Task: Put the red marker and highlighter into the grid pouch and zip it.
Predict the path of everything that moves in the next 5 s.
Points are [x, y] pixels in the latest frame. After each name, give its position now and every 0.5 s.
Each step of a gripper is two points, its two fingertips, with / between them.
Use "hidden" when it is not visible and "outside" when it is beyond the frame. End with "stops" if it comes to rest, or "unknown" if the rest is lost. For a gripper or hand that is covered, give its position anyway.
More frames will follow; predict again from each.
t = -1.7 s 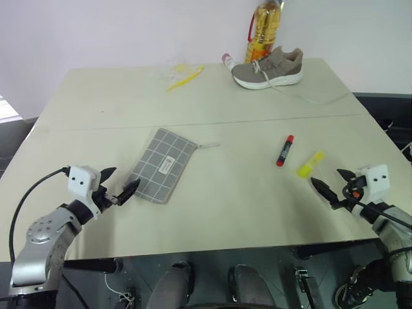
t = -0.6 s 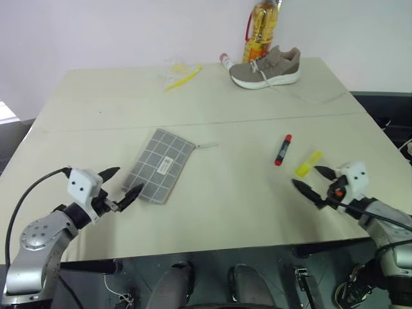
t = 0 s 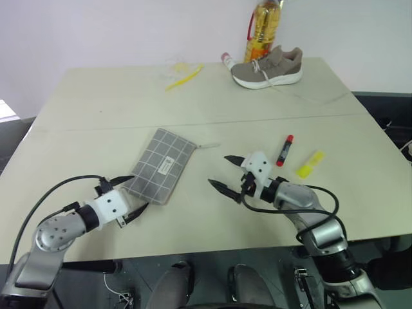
gray grid zipper pouch: [161, 165] [173, 155] [185, 145] [190, 150] [194, 151] [206, 149] [231, 144] [222, 140] [210, 133] [214, 134] [221, 137]
red and black marker: [285, 151] [285, 151] [285, 151] [285, 151] [285, 151] [285, 151] [285, 151] [285, 151] [285, 150] [278, 144] [262, 127]
left gripper: [135, 176]/[149, 202] [145, 169]/[154, 185] [156, 163]/[159, 168] [159, 164]/[162, 167] [164, 166]/[167, 169] [176, 164]/[178, 167] [198, 155]/[201, 158] [190, 150]/[193, 152] [185, 151]/[188, 154] [187, 151]/[190, 155] [190, 152]/[192, 155]
right gripper: [208, 179]/[224, 156] [207, 168]/[224, 147] [206, 158]/[224, 137] [213, 145]/[231, 127] [216, 144]/[228, 133] [215, 151]/[218, 148] [211, 168]/[214, 160] [236, 170]/[246, 148] [272, 152]/[285, 138] [274, 149]/[280, 143] [262, 133]/[267, 126]

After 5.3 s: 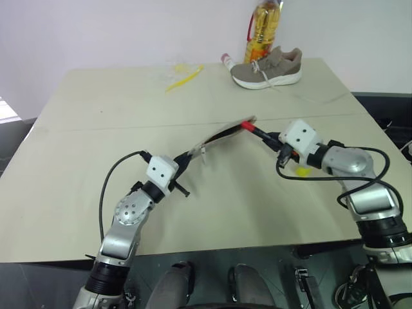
gray grid zipper pouch: [221, 137] [225, 139] [230, 145] [235, 147] [238, 146] [237, 145] [233, 144] [228, 143] [234, 147] [238, 145] [250, 133]
yellow highlighter: [311, 164] [311, 164] [311, 164] [311, 164] [311, 164] [309, 152] [304, 128] [280, 141] [259, 143] [251, 141] hidden
left gripper: [190, 152]/[192, 155] [192, 154]/[194, 157] [195, 158]/[197, 161] [198, 156]/[200, 159] [201, 156]/[204, 159] [200, 155]/[203, 158] [196, 152]/[198, 156] [194, 151]/[196, 155] [199, 161]/[201, 164] [202, 154]/[204, 158] [213, 140]/[216, 142]
right gripper: [262, 140]/[267, 133] [262, 146]/[265, 138] [270, 146]/[279, 137] [285, 142]/[302, 132] [303, 162]/[322, 148] [301, 154]/[314, 149] [299, 134]/[309, 125] [280, 149]/[285, 138] [263, 149]/[266, 136] [262, 139]/[268, 115] [252, 132]/[265, 110]

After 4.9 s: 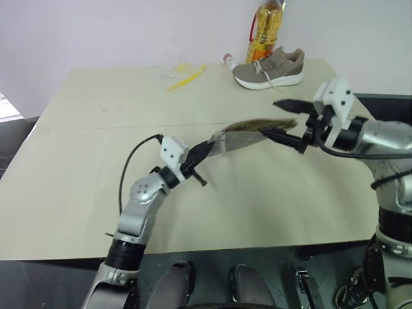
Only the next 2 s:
gray grid zipper pouch: [249, 135] [254, 129] [242, 137] [230, 149] [223, 167]
left gripper: [211, 140]/[214, 143] [218, 138]/[221, 140] [205, 141]/[208, 143] [185, 151]/[189, 154] [145, 174]/[159, 182]
right gripper: [258, 130]/[273, 103] [237, 139]/[244, 129] [268, 133]/[271, 130] [293, 143]/[297, 139] [288, 190]/[300, 178]

